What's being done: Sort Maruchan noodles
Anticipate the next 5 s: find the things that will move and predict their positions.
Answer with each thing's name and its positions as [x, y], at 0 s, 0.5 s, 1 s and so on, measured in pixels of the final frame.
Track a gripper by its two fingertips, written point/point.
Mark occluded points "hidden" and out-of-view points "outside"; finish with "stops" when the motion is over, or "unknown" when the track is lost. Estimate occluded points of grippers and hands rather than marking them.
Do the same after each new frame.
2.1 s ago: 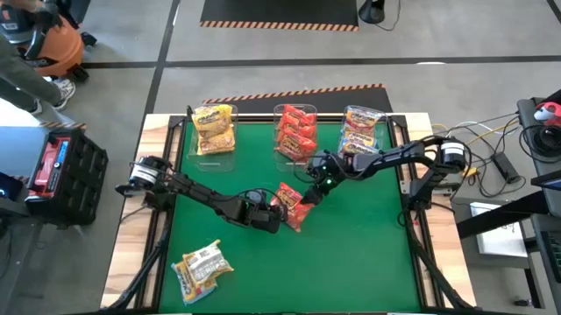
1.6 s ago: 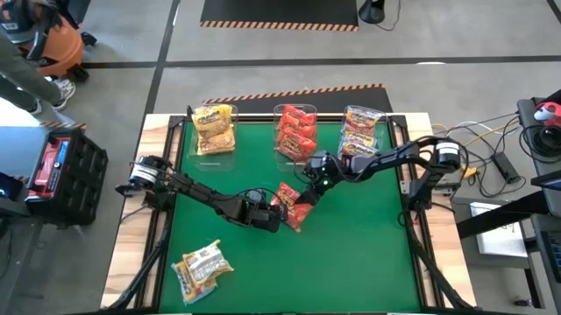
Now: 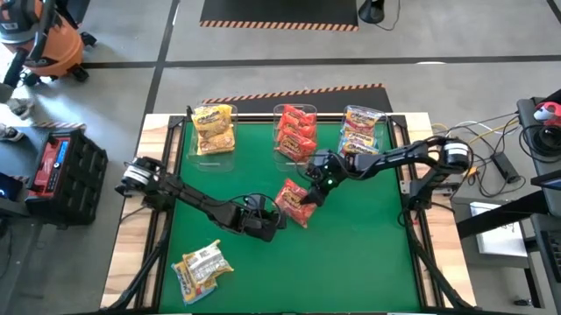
red noodle packet: [296, 202] [297, 161] [297, 145] [299, 150] [297, 156] stops
yellow and white noodle packet: [208, 262] [208, 262] [208, 262] [208, 262] [208, 262] [208, 262] [208, 262] [208, 262] [208, 262] [219, 257] [244, 255]
blue-edged noodle packet: [193, 279] [193, 279] [193, 279] [193, 279] [193, 279] [193, 279] [193, 279] [193, 279] [193, 279] [198, 276] [211, 269]
robot's left gripper: [271, 217]/[281, 217] [274, 218]/[283, 218] [274, 214]/[283, 214] [274, 214]/[283, 214] [274, 214]/[283, 213] [277, 241]/[286, 241] [220, 266]/[234, 266] [190, 270]/[203, 272] [175, 267]/[188, 270] [195, 265]/[206, 269] [222, 252]/[233, 256]
robot's right gripper: [300, 202]/[301, 200] [306, 170]/[307, 167] [307, 146]/[309, 141] [311, 154]/[313, 148] [313, 139]/[318, 130] [315, 155]/[318, 148] [323, 166]/[326, 158] stops

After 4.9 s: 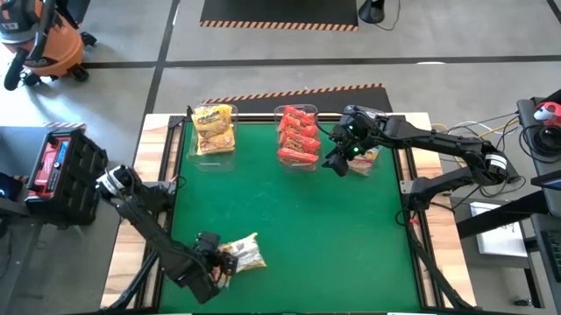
yellow and white noodle packet: [242, 255] [260, 254] [260, 254] [260, 254] [260, 254] [278, 240] [284, 228] [284, 228] [282, 228] [284, 229] [287, 231]
orange vacuum cleaner: [44, 37] [44, 37] [44, 37] [44, 37] [44, 37] [44, 37] [44, 37] [44, 37] [45, 37] [67, 35] [102, 33]
robot's left gripper: [219, 253]/[230, 257] [243, 248]/[253, 251] [262, 256]/[271, 259] [259, 266]/[268, 268] [253, 268]/[263, 269] [272, 253]/[281, 254] [282, 239]/[290, 241] [271, 233]/[280, 236] [250, 222]/[260, 224] [248, 215]/[259, 217] [263, 218]/[273, 221]
robot's right gripper: [323, 165]/[326, 158] [323, 166]/[325, 157] [322, 165]/[324, 156] [319, 162]/[322, 155] [324, 179]/[328, 173] [321, 183]/[324, 177] [321, 188]/[324, 182] [319, 206]/[322, 198] [315, 208]/[319, 199] [311, 221]/[315, 214] [303, 229]/[307, 221]

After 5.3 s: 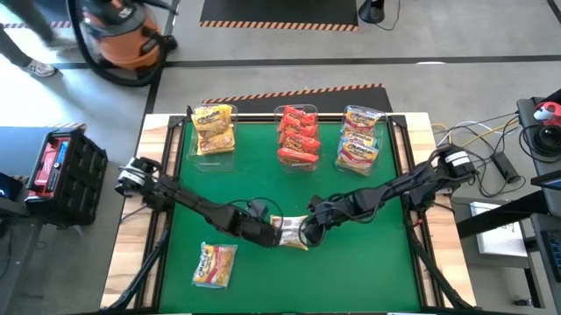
yellow and white noodle packet: [289, 232] [289, 232] [288, 232] [286, 231] [287, 230] [287, 227] [288, 224] [296, 225] [302, 226] [301, 226] [297, 227]
orange vacuum cleaner: [123, 31] [174, 31] [238, 31] [302, 30] [377, 30] [451, 31] [526, 33] hidden hidden hidden hidden
robot's left gripper: [265, 228]/[275, 232] [257, 245]/[268, 247] [264, 242]/[274, 243] [271, 240]/[280, 241] [269, 240]/[279, 240] [277, 233]/[285, 230] [277, 228]/[285, 225] [282, 235]/[287, 233] [288, 239]/[290, 238] stops
robot's right gripper: [303, 230]/[308, 223] [298, 229]/[302, 221] [296, 223]/[300, 215] [295, 222]/[299, 214] [296, 220]/[300, 212] [296, 220]/[300, 211] [296, 220]/[301, 211] [302, 221]/[305, 212] [315, 214]/[318, 204] [315, 225]/[318, 215] [312, 228]/[315, 218]

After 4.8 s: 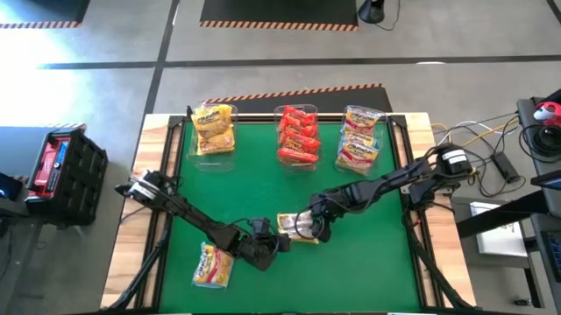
yellow and white noodle packet: [298, 227] [297, 226] [297, 226] [298, 226] [298, 225] [298, 225] [303, 218] [311, 202] [314, 187] [314, 179] [316, 179]
robot's left gripper: [288, 239]/[290, 239] [286, 236]/[292, 236] [284, 235]/[294, 236] [279, 225]/[290, 225] [293, 219]/[303, 220] [297, 224]/[303, 224] [300, 219]/[305, 218] [311, 201]/[314, 198] [310, 189]/[311, 184] [310, 181]/[310, 175] [312, 181]/[312, 175]
robot's right gripper: [313, 228]/[315, 218] [313, 228]/[316, 219] [317, 228]/[319, 218] [317, 228]/[319, 218] [313, 227]/[315, 217] [312, 224]/[314, 214] [318, 215]/[320, 204] [324, 218]/[325, 206] [325, 202]/[326, 190] [326, 198]/[327, 179] [325, 190]/[327, 170]

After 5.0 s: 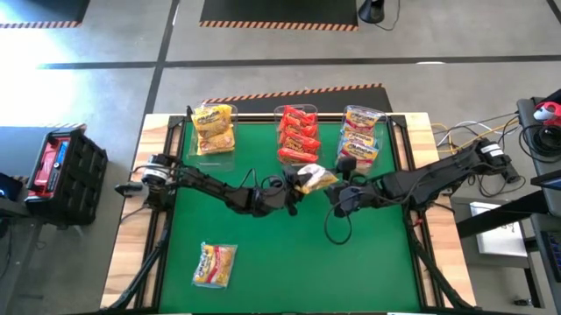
yellow and white noodle packet: [316, 179] [316, 179] [316, 181] [316, 182] [318, 183] [321, 186] [326, 195] [332, 214] [331, 223] [325, 226] [319, 225]
robot's left gripper: [312, 181]/[312, 175] [315, 182]/[315, 177] [315, 183]/[315, 177] [316, 185]/[317, 180] [319, 184]/[321, 178] [320, 194]/[323, 188] [322, 212]/[325, 208] [321, 225]/[323, 228] [326, 219]/[326, 231] [321, 216]/[321, 229] [320, 215]/[320, 229]
robot's right gripper: [325, 190]/[327, 170] [321, 190]/[323, 172] [321, 189]/[322, 174] [321, 186]/[322, 178] [321, 185]/[322, 178] [327, 185]/[327, 179] [337, 184]/[336, 178] [344, 211]/[342, 205] [348, 227]/[347, 221] [330, 229]/[330, 224] [323, 227]/[322, 221]

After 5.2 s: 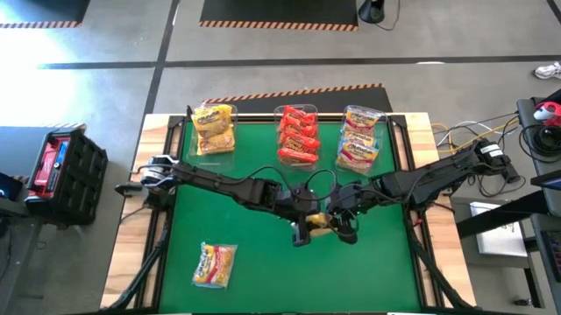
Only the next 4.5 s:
yellow and white noodle packet: [316, 225] [307, 207] [297, 188] [258, 158] [223, 131] [223, 134] [221, 135] [215, 136] [211, 137] [210, 137]
robot's left gripper: [318, 217]/[319, 227] [317, 221]/[318, 224] [299, 198]/[300, 201] [251, 145]/[253, 148] [224, 129]/[226, 130] [224, 129]/[226, 130] [222, 128]/[225, 129] [205, 111]/[213, 114] [230, 129]/[236, 133] [243, 174]/[249, 178]
robot's right gripper: [323, 226]/[322, 220] [322, 225]/[321, 213] [328, 212]/[326, 197] [331, 193]/[331, 178] [327, 185]/[328, 171] [317, 169]/[322, 157] [315, 151]/[322, 141] [316, 148]/[324, 140] [319, 151]/[327, 142] [319, 152]/[328, 144]

